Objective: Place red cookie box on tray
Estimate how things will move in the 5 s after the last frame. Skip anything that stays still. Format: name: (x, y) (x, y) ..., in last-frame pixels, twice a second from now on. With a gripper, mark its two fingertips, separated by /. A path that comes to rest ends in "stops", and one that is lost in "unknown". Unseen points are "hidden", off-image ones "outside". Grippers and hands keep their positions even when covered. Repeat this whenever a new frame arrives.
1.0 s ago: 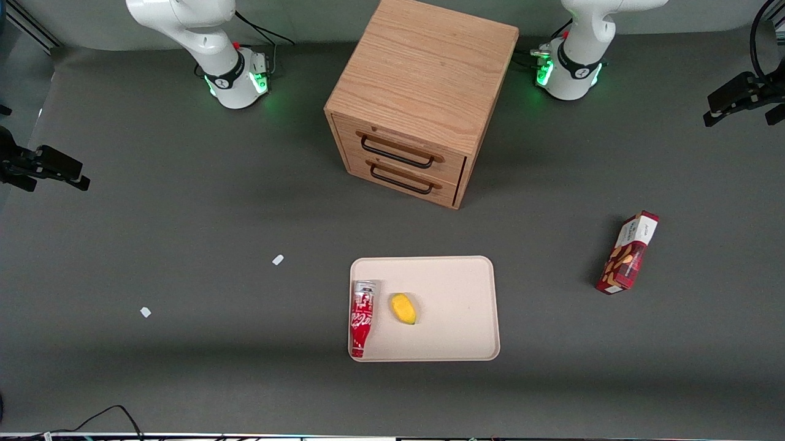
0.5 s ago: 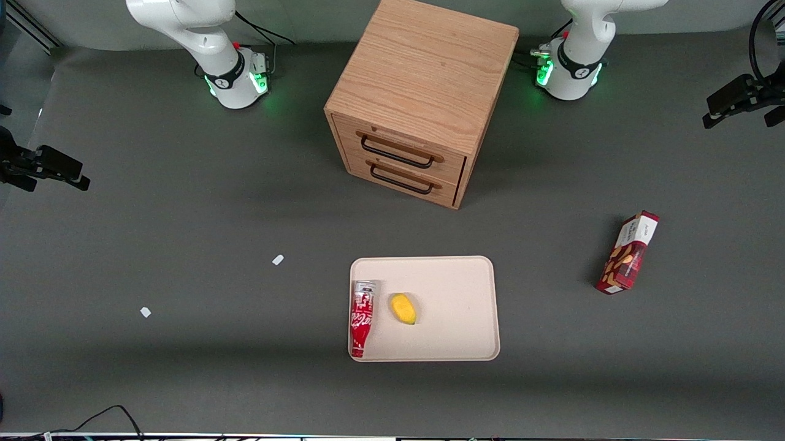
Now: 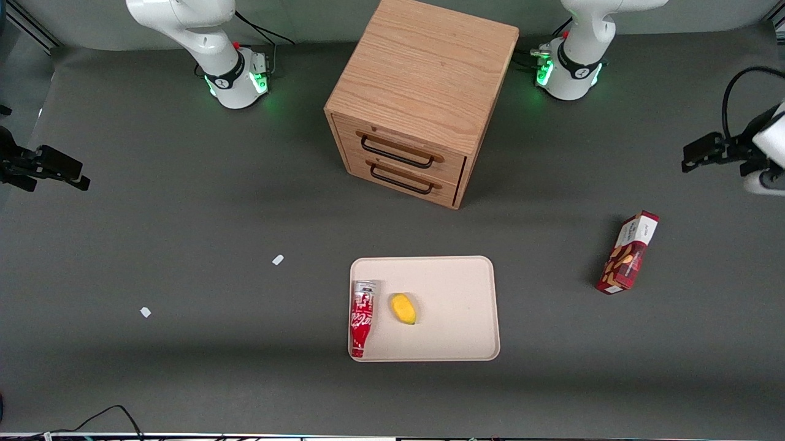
red cookie box: (628, 252) (628, 252) (628, 252) (628, 253) (628, 253) (628, 253) (628, 252) (623, 253) (542, 280) (488, 299) (488, 301)
gripper: (684, 168)/(739, 172) (660, 219)/(706, 228) (635, 244)/(673, 257) (615, 247)/(650, 261) (623, 253)/(635, 258) (631, 255)/(636, 257) (666, 256)/(672, 258) (622, 255)/(628, 255) (538, 287)/(543, 287) (484, 303)/(489, 302) (485, 304)/(490, 303)

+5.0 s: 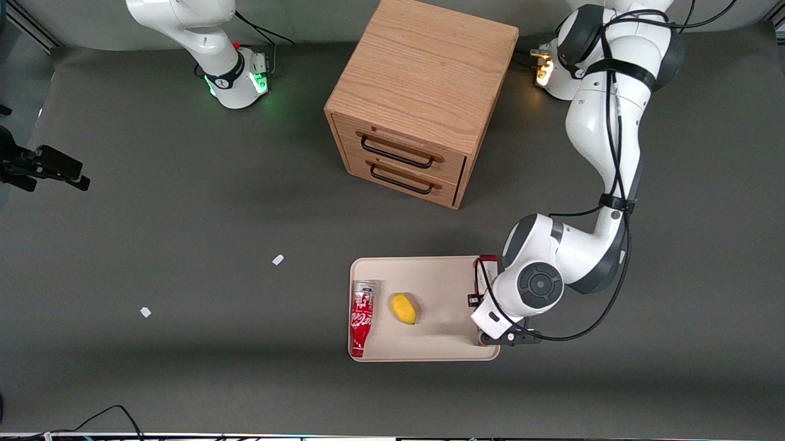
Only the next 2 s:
gripper: (485, 304)/(490, 303) (479, 309)/(504, 309) (475, 315)/(512, 313) (537, 299)/(580, 292) (639, 223)/(692, 219)

